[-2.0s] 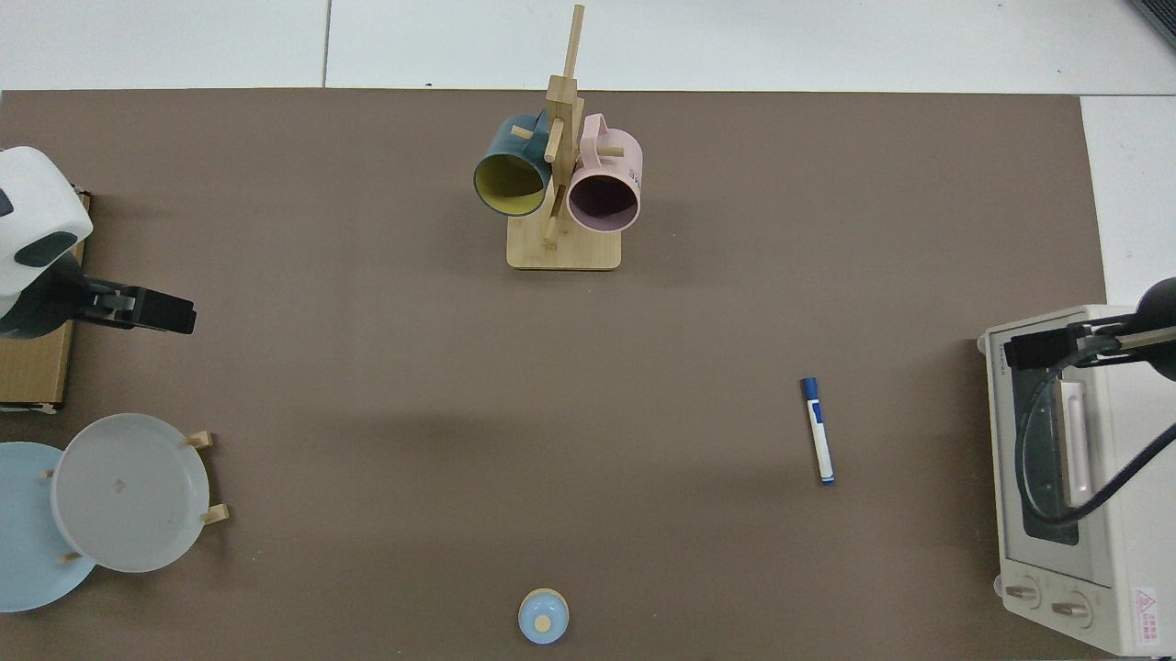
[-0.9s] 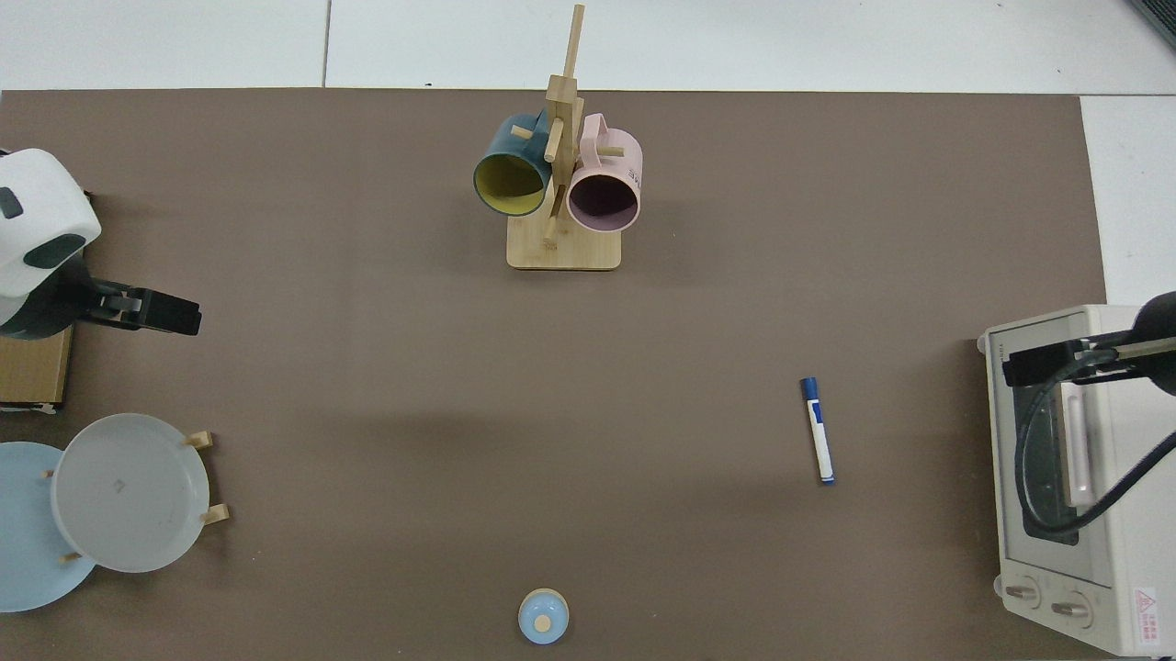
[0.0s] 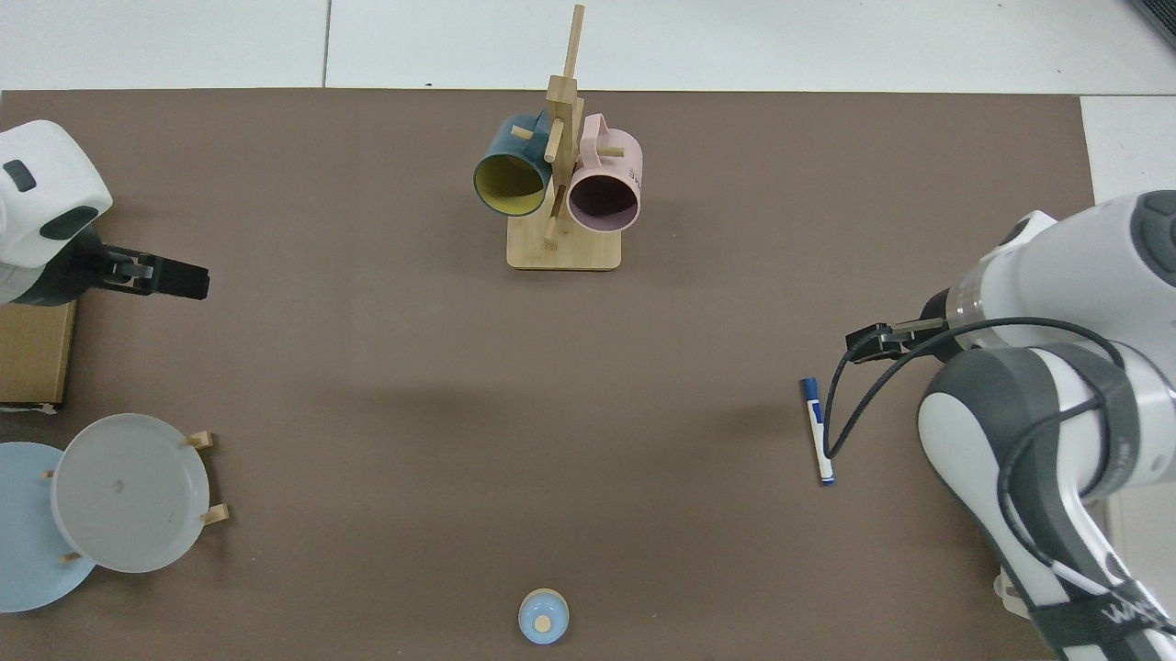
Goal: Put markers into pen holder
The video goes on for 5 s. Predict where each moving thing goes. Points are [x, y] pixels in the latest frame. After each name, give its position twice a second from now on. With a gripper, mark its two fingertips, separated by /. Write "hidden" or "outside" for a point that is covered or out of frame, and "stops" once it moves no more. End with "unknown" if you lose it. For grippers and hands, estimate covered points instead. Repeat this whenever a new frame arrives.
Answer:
white marker with blue cap: [818, 432] [818, 432] [818, 432] [818, 432] [821, 430] [804, 407] [730, 371] [645, 345] [511, 345] [489, 338] [482, 346]
robot's left gripper: [202, 287]/[110, 274] [220, 293]/[133, 281] [218, 305]/[133, 294] [216, 320]/[132, 307] [216, 322]/[132, 307] [213, 327]/[133, 302] [190, 345]/[132, 287] [209, 354]/[193, 272] [302, 362]/[304, 274] [369, 392]/[374, 301] [433, 417]/[435, 325]
robot's right gripper: [935, 349]/[857, 356] [875, 379]/[807, 387] [852, 403]/[788, 407] [841, 412]/[797, 414] [823, 413]/[813, 414] [813, 393]/[802, 391] [752, 351]/[743, 342] [662, 338]/[656, 325] [532, 345]/[528, 331] [510, 344]/[508, 330] [502, 352]/[500, 337]

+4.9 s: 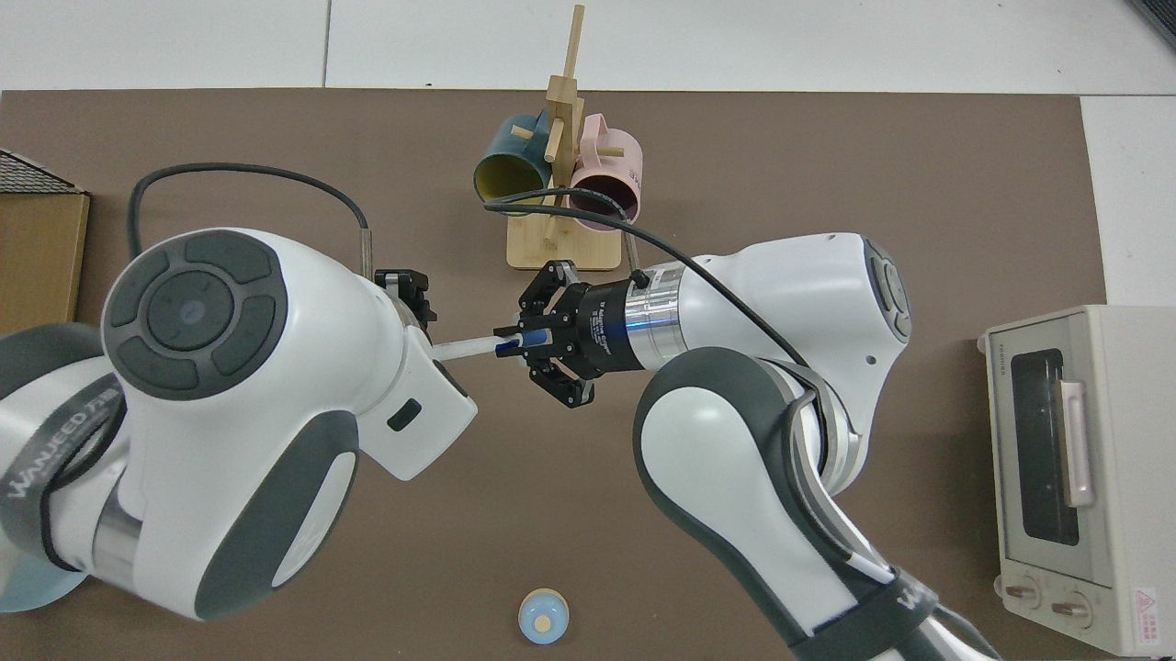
white marker with blue cap: [483, 345] [479, 351] [472, 363] [385, 361] [230, 348] [86, 338] hidden hidden hidden hidden hidden
robot's left gripper: [425, 415]/[427, 321] [451, 391]/[452, 344] [453, 376]/[453, 357] [359, 376]/[357, 359] [211, 368]/[207, 351] [24, 358]/[18, 340] outside outside outside outside outside
robot's right gripper: [502, 352]/[499, 337] [499, 358]/[497, 344] [522, 380]/[510, 325] [642, 405]/[590, 343] [836, 361]/[764, 319] [971, 337]/[886, 326] [1050, 345]/[961, 352] [1082, 331]/[992, 349] [1080, 335]/[989, 350] stops

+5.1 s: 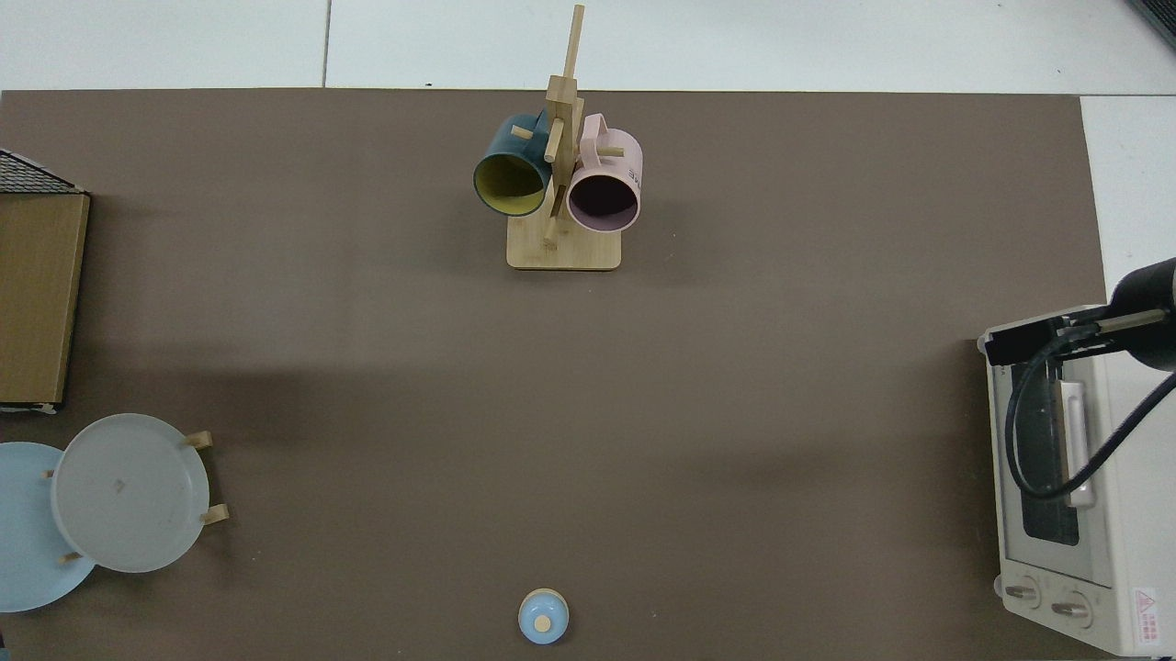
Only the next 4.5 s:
robot's left gripper: outside outside [54, 345]/outside [213, 334]/[134, 300] [242, 367]/[156, 345] [208, 354]/[115, 334] [190, 352]/[90, 332] [201, 343]/[104, 332] [203, 314]/[107, 304] [209, 310]/[113, 302]

